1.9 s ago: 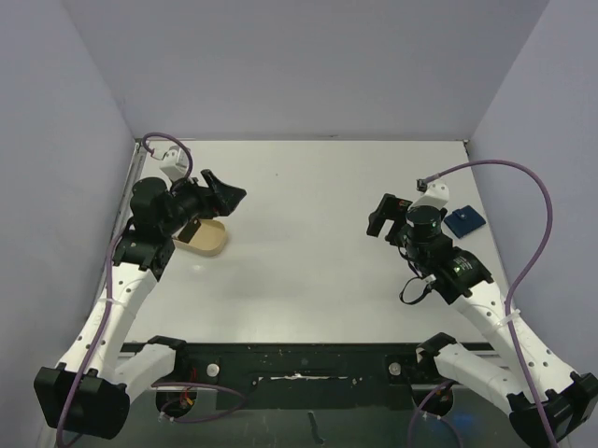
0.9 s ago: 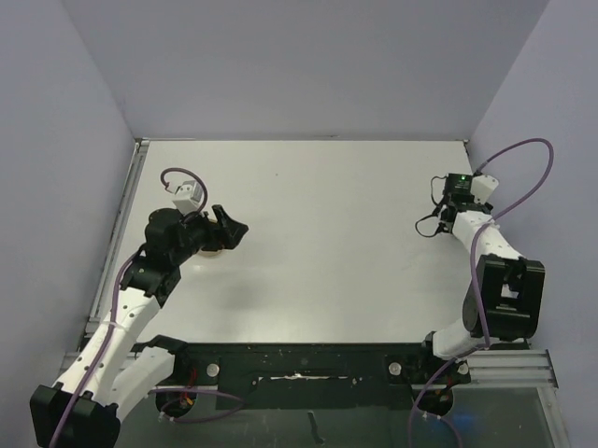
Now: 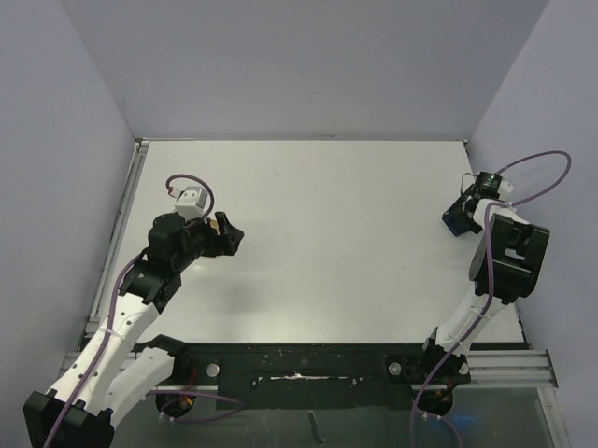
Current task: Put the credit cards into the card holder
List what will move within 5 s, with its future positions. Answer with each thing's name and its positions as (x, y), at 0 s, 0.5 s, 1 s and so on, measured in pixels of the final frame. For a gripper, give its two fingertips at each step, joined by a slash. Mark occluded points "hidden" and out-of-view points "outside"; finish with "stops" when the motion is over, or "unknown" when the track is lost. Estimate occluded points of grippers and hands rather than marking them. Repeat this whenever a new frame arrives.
blue card holder: (460, 220) (435, 219) hidden (417, 227) (417, 227) (385, 236) (349, 261) (316, 277) (309, 280) stops
robot's left gripper: (218, 230)/(241, 232) (218, 230)/(241, 232) (217, 230)/(240, 232) (216, 231)/(239, 232) (216, 232)/(239, 233) (216, 233)/(239, 234) (219, 237)/(241, 238) (265, 257)/(277, 258) (279, 289)/(287, 287) (285, 284)/(291, 280) (279, 285)/(285, 280)
robot's right gripper: (454, 216)/(465, 225) (420, 218)/(431, 225) (382, 238)/(393, 242) (414, 210)/(431, 218) (415, 215)/(436, 225) (387, 224)/(405, 230) (346, 248)/(363, 254) (314, 274)/(331, 278) (320, 276)/(329, 275) (311, 270)/(319, 268) (302, 274)/(311, 271)

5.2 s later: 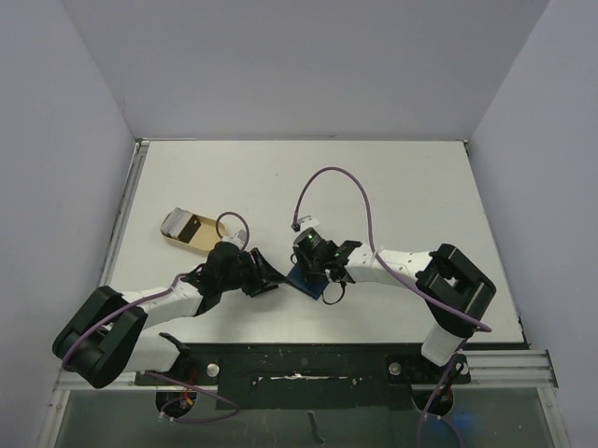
blue card holder: (307, 281) (308, 281) (309, 282) (309, 282) (307, 281) (305, 280) (303, 281) (301, 275) (303, 278) (311, 266) (313, 266)
robot's left gripper: (278, 284)/(285, 279) (277, 285)/(284, 280) (278, 283)/(286, 277) (278, 284)/(285, 278) (277, 284)/(285, 278) (277, 284)/(285, 278) (276, 285)/(284, 279) (275, 285)/(284, 279) (273, 277)/(282, 271) (275, 281)/(285, 276) (289, 268)/(299, 262)
robot's right gripper: (304, 274)/(309, 272) (306, 274)/(306, 274) (303, 269)/(303, 269) (305, 272)/(312, 269) (306, 277)/(312, 275) (309, 273)/(309, 273) (310, 270)/(310, 270) (306, 264)/(306, 264) (306, 262)/(306, 262) (331, 249)/(331, 249) (336, 258)/(336, 258)

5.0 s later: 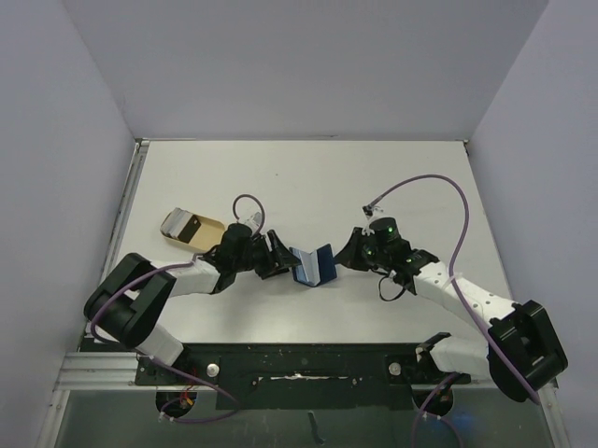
blue card holder: (313, 266) (312, 267) (304, 270) (297, 274) (297, 276) stops
robot's left gripper: (290, 268)/(300, 262) (296, 262)/(296, 262) (286, 260)/(286, 260) (280, 267)/(280, 267) (282, 269)/(282, 269) (279, 272)/(279, 272) stops
robot's right gripper: (336, 258)/(336, 258) (342, 265)/(342, 265) (326, 263)/(338, 263) (295, 267)/(316, 265) (298, 277)/(321, 274) (305, 276)/(322, 274) (312, 278)/(326, 276) (325, 281)/(337, 280) (307, 271)/(327, 269) (299, 278)/(323, 275) (307, 279)/(325, 277)

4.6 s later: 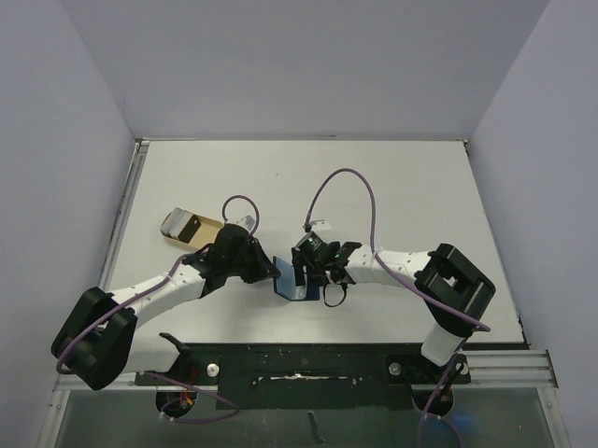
robot's right gripper: (300, 278)/(323, 275) (310, 280)/(326, 278) (314, 281)/(325, 279) (314, 281)/(323, 280) (314, 281)/(322, 280) (312, 282)/(325, 279) (306, 279)/(325, 276) (318, 283)/(334, 281) (324, 284)/(337, 282) stops

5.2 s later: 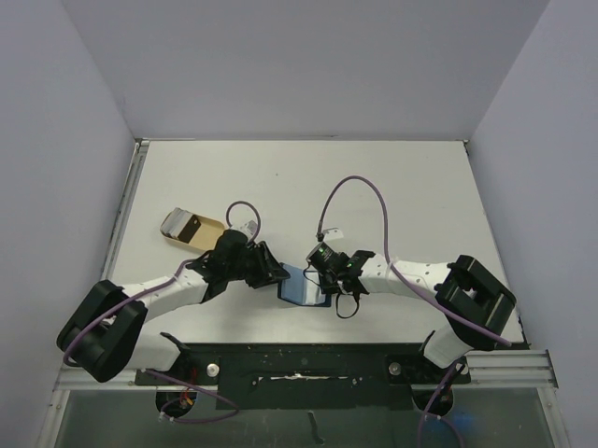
robot's right gripper: (326, 286)/(332, 285) (323, 286)/(333, 285) (311, 273)/(320, 271) (293, 272)/(299, 271) (294, 282)/(299, 281) (295, 283)/(300, 282) (296, 283)/(301, 283) (296, 283)/(301, 282) (297, 281)/(306, 280) (287, 278)/(302, 277) (286, 283)/(301, 281)

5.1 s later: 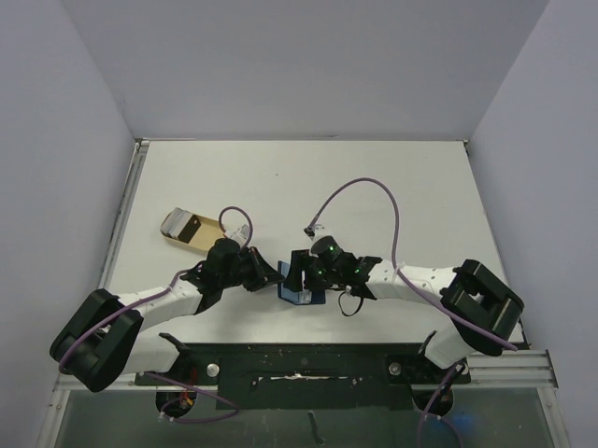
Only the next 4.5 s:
robot's right gripper: (285, 285)/(301, 283) (286, 286)/(302, 284) (293, 286)/(309, 285) (306, 276)/(321, 275) (288, 279)/(304, 276) (285, 286)/(300, 283) (287, 285)/(300, 283) (289, 284)/(300, 282) (284, 288)/(299, 285) (281, 289)/(298, 286)

